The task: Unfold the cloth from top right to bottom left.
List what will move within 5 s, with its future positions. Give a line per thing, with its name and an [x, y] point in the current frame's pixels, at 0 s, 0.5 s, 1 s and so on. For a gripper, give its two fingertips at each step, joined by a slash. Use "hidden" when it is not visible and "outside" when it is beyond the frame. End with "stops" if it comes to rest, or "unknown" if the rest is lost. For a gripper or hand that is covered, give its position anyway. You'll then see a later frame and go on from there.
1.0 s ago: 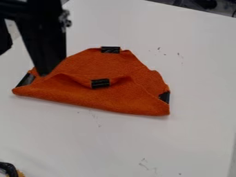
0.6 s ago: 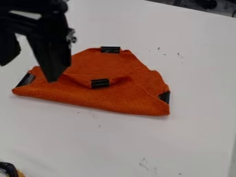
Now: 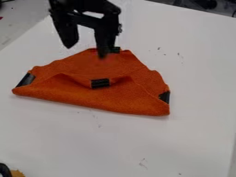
black robot gripper: [69, 48]/[102, 58] [94, 68]/[121, 76] [97, 76]/[123, 82] [95, 74]/[118, 82] [99, 78]/[119, 85] [107, 82]/[114, 84] [106, 80]/[118, 84] [103, 78]/[122, 85] [110, 81]/[116, 83] [110, 77]/[114, 78] [109, 54]/[114, 55]

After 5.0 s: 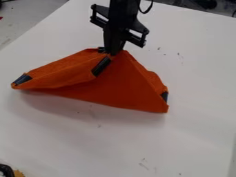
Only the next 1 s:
orange cloth: [100, 81] [95, 92] [93, 102]
black robot gripper: [109, 54]/[114, 55] [109, 106]/[115, 107] [110, 141]/[117, 142]

